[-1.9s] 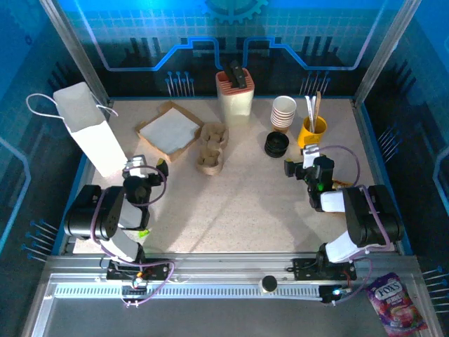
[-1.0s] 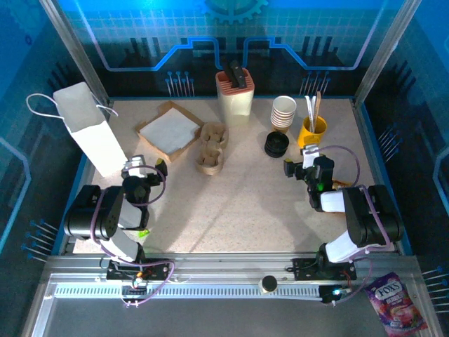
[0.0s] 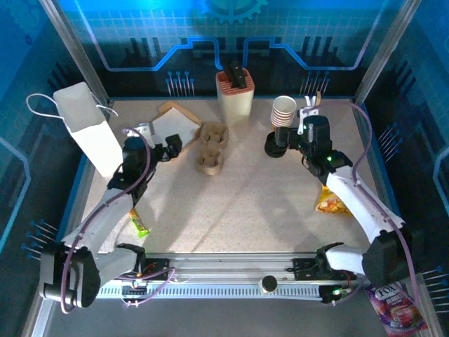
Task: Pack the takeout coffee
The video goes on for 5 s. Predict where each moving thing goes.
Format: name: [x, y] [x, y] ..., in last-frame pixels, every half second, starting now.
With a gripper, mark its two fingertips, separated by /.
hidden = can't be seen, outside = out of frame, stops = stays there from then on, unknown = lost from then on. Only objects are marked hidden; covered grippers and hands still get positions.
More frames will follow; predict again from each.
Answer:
brown paper cup: [283, 110] [283, 110] [283, 110] [283, 110] [283, 110] [283, 110] [283, 110] [283, 109] [284, 104] [286, 95] [265, 121]
robot's left gripper: [152, 141]/[175, 136] [195, 127]/[218, 129] [207, 129]/[228, 134] [207, 129]/[228, 135] [207, 130]/[228, 136] [207, 130]/[228, 136] [207, 132]/[228, 138] [209, 134]/[230, 139] [211, 135]/[231, 141] [211, 138]/[231, 144] [190, 145]/[210, 146]
robot's right gripper: [282, 129]/[309, 128] [286, 107]/[307, 107] [288, 105]/[299, 106] [291, 104]/[296, 104] [291, 102]/[298, 102] [294, 106]/[299, 106] [294, 105]/[296, 105] [294, 104]/[295, 104] [293, 102]/[294, 102] [298, 91]/[299, 91] [278, 116]/[279, 116]

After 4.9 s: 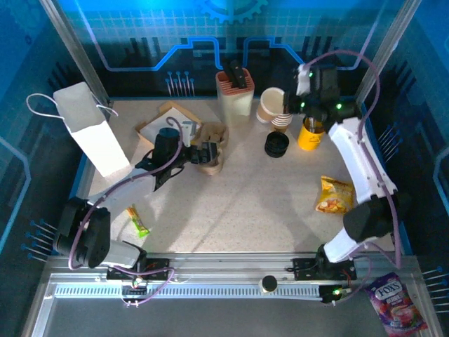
brown paper cup: [271, 105] [241, 182] [227, 191] [213, 201] stops
brown paper cup: [282, 113] [282, 113] [282, 113] [282, 113] [282, 113] [282, 113] [282, 113] [281, 113] [281, 112] [281, 109] [275, 123]
robot's left gripper: [195, 143]/[215, 146] [184, 146]/[205, 146] [183, 145]/[204, 145] [183, 145]/[204, 145] [195, 142]/[215, 145] [215, 136]/[235, 144] stops
robot's right gripper: [285, 99]/[286, 99] [250, 172]/[250, 172] [221, 188]/[222, 188] [216, 195]/[222, 190] [257, 129]/[271, 126] [280, 105]/[293, 106] [285, 103]/[296, 102] [288, 106]/[294, 106] [291, 106]/[293, 106] [293, 106]/[293, 106] [294, 94]/[295, 94]

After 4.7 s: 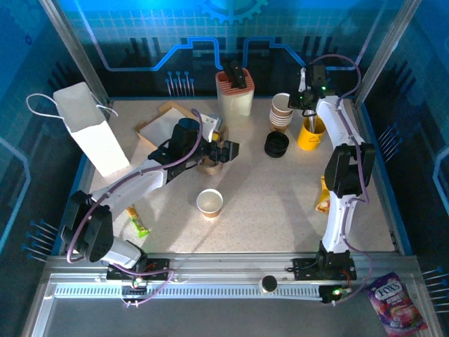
brown paper cup: [282, 107] [270, 133] [257, 158] [254, 193] stops
black cup lid: [277, 142] [277, 142] [277, 142] [277, 142] [277, 142] [277, 142] [277, 142] [277, 142] [276, 141] [276, 138] [269, 130]
robot's left gripper: [218, 137]/[238, 145] [217, 139]/[237, 146] [201, 147]/[222, 153] [196, 154]/[218, 160] [195, 156]/[217, 162] [193, 159]/[214, 165] [193, 159]/[214, 165] [193, 159]/[215, 165] [193, 159]/[215, 165] [196, 158]/[217, 162] [203, 135]/[225, 134]
robot's right gripper: [294, 102]/[294, 102] [297, 87]/[297, 87] [273, 138]/[273, 138] [265, 182]/[265, 182] [262, 185]/[267, 183] [265, 158]/[279, 154] [283, 139]/[297, 139] [283, 140]/[289, 140] [285, 140]/[287, 140] [286, 138]/[287, 138] [280, 131]/[281, 131]

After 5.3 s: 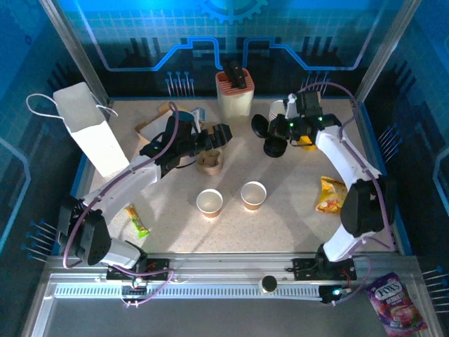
black cup lid: [260, 126] [246, 136] [232, 128] [229, 128] [228, 127] [228, 127] [227, 127] [223, 127] [214, 134] [201, 168] [205, 190]
robot's left gripper: [210, 140]/[230, 133] [212, 143]/[225, 129] [221, 139]/[225, 120] [224, 137]/[225, 120] [224, 137]/[224, 120] [226, 136]/[226, 120] [226, 136]/[226, 120] [225, 135]/[225, 121] [208, 139]/[211, 126] [189, 171]/[201, 169] [195, 189]/[210, 195]
robot's right gripper: [270, 129]/[271, 130] [253, 140]/[253, 141] [235, 135]/[235, 136] [231, 136]/[231, 136] [230, 135]/[230, 136] [230, 136]/[230, 136] [229, 135]/[230, 136] [230, 135]/[230, 137] [237, 131]/[239, 138] [246, 147]/[256, 151] [255, 158]/[268, 160]

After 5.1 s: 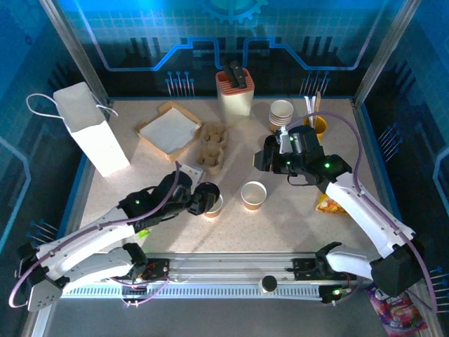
robot's left gripper: [197, 190]/[211, 196] [201, 191]/[214, 200] [201, 192]/[215, 202] [202, 193]/[217, 203] [201, 193]/[218, 204] [195, 188]/[216, 199] [183, 196]/[203, 196] [184, 201]/[203, 200] [185, 202]/[203, 200] [186, 203]/[203, 200] [187, 197]/[204, 192]
robot's right gripper: [255, 160]/[268, 161] [257, 164]/[270, 164] [249, 166]/[268, 166] [249, 166]/[267, 166] [249, 167]/[267, 167] [240, 174]/[258, 170] [216, 194]/[232, 183] stops

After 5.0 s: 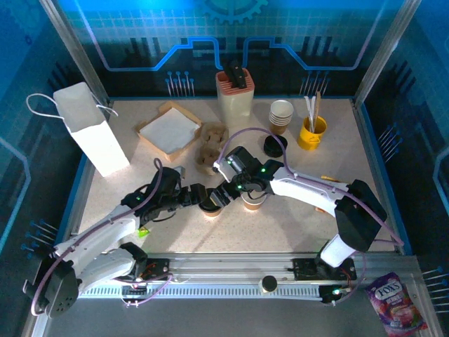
black cup lid: [276, 144] [276, 144] [276, 144] [276, 144] [276, 144] [276, 144] [276, 144] [275, 145] [275, 145] [275, 140] [273, 135]
robot's left gripper: [186, 197]/[204, 193] [188, 199]/[205, 195] [189, 191]/[206, 187] [199, 161]/[217, 160] [204, 156]/[223, 157] [204, 157]/[223, 158] [204, 158]/[223, 160] [205, 158]/[223, 159] [205, 158]/[223, 159] [206, 157]/[225, 158] [209, 149]/[224, 146]
robot's right gripper: [215, 198]/[229, 185] [217, 201]/[230, 188] [214, 192]/[228, 179] [267, 144]/[287, 141] [281, 142]/[295, 141] [283, 145]/[290, 145] [284, 143]/[288, 144] [283, 145]/[286, 145] [284, 145]/[286, 145] [284, 141]/[286, 141] [276, 126]/[277, 127]

